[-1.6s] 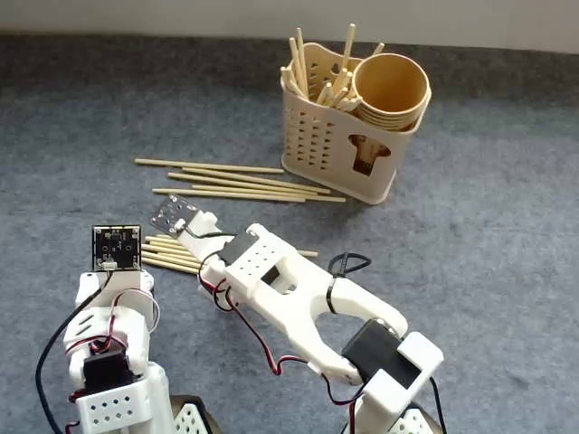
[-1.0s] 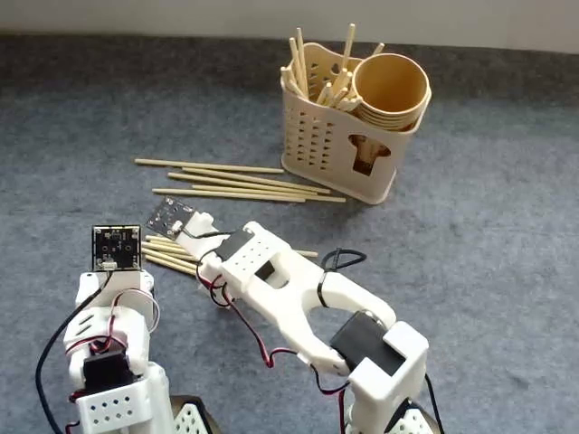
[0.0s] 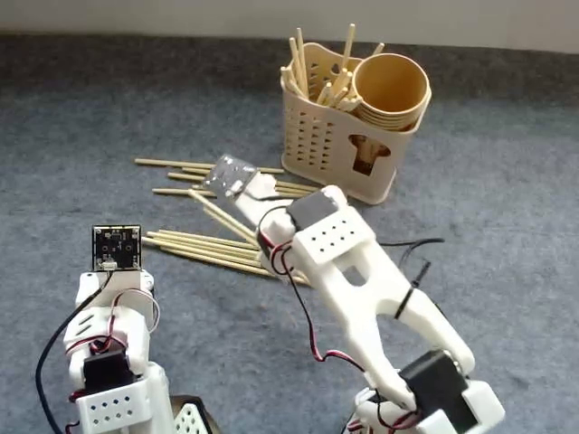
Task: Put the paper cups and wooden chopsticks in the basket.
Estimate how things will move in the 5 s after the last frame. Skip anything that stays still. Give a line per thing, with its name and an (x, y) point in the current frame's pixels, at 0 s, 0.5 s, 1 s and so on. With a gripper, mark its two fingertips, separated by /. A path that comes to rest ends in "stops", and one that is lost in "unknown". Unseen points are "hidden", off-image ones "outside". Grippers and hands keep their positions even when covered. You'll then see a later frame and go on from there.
wooden chopstick: (277, 259) (279, 184) (281, 108) (314, 40) (325, 27) (332, 59) (329, 92) (327, 101) (326, 110) stops
wooden chopstick: (266, 246) (274, 170) (281, 95) (316, 33) (325, 21) (327, 54) (313, 88) stops
right gripper: (272, 257)/(279, 250) (278, 195)/(289, 191) (284, 134)/(299, 131) (306, 40)/(322, 37) (316, 6)/(332, 4) (326, 13)/(347, 9) (323, 31)/(352, 23) (293, 107)/(321, 98) (263, 183)/(289, 174) (243, 232)/(266, 220) (223, 260)/(244, 246)

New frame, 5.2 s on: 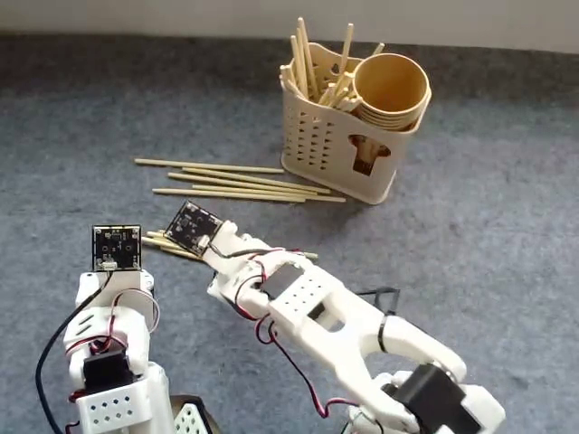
wooden chopstick: (241, 267) (241, 267) (241, 274) (248, 262) (255, 251) (265, 192) (276, 101) (317, 30) (332, 23) (334, 59) (335, 102)
right gripper: (223, 274)/(242, 259) (226, 275)/(242, 259) (232, 277)/(237, 269) (241, 264)/(246, 257) (250, 252)/(256, 245) (260, 196)/(268, 191) (271, 110)/(281, 109) (309, 20)/(323, 21) (323, 0)/(334, 1) (331, 0)/(348, 1) (340, 1)/(364, 0)

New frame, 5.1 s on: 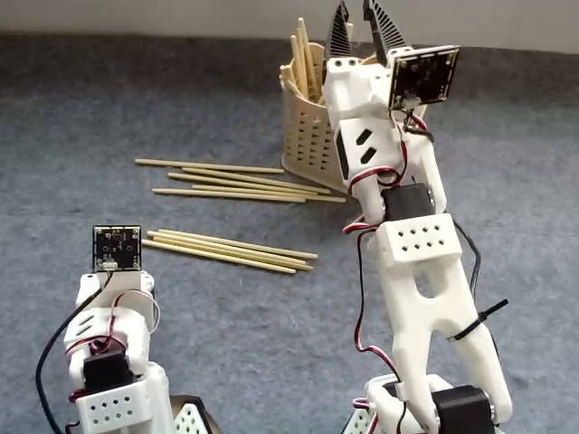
left gripper: (110, 258)/(125, 258) (110, 258)/(125, 258) (110, 258)/(125, 258) (110, 258)/(125, 258) (110, 258)/(125, 258) (107, 258)/(122, 258) (101, 260)/(115, 259) stops
right gripper: (342, 1)/(367, 0) (330, 15)/(351, 13) (349, 0)/(358, 0) (337, 21)/(358, 20) (274, 125)/(296, 118) (230, 212)/(253, 199) (220, 258)/(242, 243) (220, 272)/(238, 256) (221, 270)/(237, 254) (224, 271)/(238, 256) (226, 271)/(237, 258)

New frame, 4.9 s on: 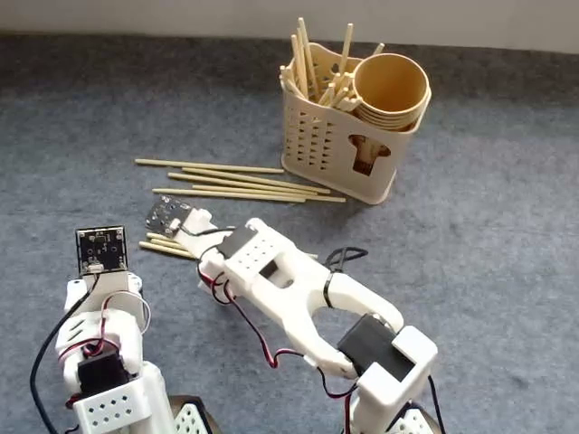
wooden chopstick: (215, 259) (215, 262) (222, 266) (230, 272) (235, 254) (238, 203) (270, 124) (305, 34) (326, 43) (317, 104) (314, 109)
right gripper: (227, 271)/(239, 258) (221, 268)/(228, 258) (223, 271)/(229, 263) (227, 276)/(233, 268) (231, 260)/(238, 253) (235, 212)/(243, 207) (263, 135)/(275, 133) (294, 38)/(308, 38) (319, 14)/(331, 14) (327, 0)/(354, 0) (302, 27)/(330, 21)

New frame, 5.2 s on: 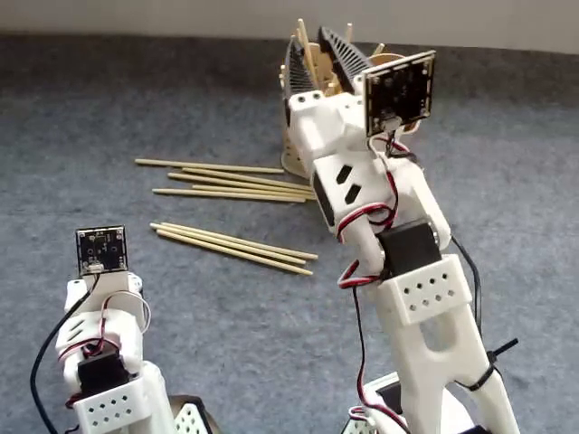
wooden chopstick: (234, 252) (234, 252) (234, 252) (234, 252) (234, 252) (234, 255) (233, 266) (234, 268) (235, 239) (238, 200) (269, 52)
right gripper: (294, 36)/(322, 28) (232, 137)/(258, 126) (207, 239)/(229, 225) (212, 256)/(230, 240) (212, 257)/(229, 242) (217, 261)/(229, 248) (221, 269)/(228, 259) (222, 264)/(228, 258) (226, 233)/(232, 227) (231, 194)/(239, 188) (262, 56)/(274, 54)

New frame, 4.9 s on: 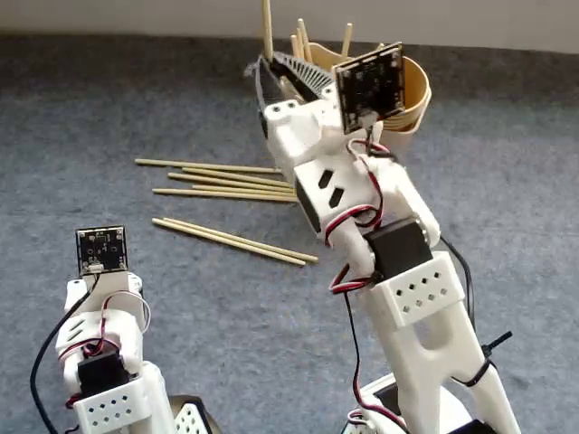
wooden chopstick: (326, 110) (326, 110) (326, 110) (326, 110) (326, 110) (326, 110) (326, 110) (325, 114) (319, 126) (317, 133) (318, 126)
wooden chopstick: (313, 85) (313, 85) (313, 85) (313, 85) (313, 85) (313, 85) (313, 85) (312, 89) (301, 102) (297, 111) (298, 104)
wooden chopstick: (331, 116) (331, 116) (331, 116) (331, 116) (331, 116) (331, 116) (331, 116) (330, 119) (325, 131) (322, 138) (323, 131)
wooden chopstick: (313, 110) (313, 110) (313, 110) (313, 110) (313, 110) (313, 110) (313, 110) (312, 114) (307, 127) (304, 134) (305, 126)
wooden chopstick: (269, 52) hidden (340, 18) (328, 64) (316, 107) (316, 107) (316, 107) (315, 110) (308, 120) (305, 129) (306, 120)
beige plastic basket: (351, 127) (351, 127) (351, 127) (351, 127) (351, 127) (351, 127) (351, 127) (350, 129) (346, 134) stops
stack of paper cups: (391, 91) (391, 91) (391, 91) (391, 91) (391, 91) (391, 91) (391, 91) (389, 98) (386, 105) (381, 114) (381, 102)
right gripper: (262, 56)/(274, 54) outside (330, 0)/(341, 0) (355, 0)/(377, 0) (386, 0)/(419, 0) (398, 51)/(430, 52) (409, 103)/(441, 104) (407, 119)/(431, 121) (410, 122)/(432, 124) (404, 127)/(425, 128) (409, 109)/(435, 111)

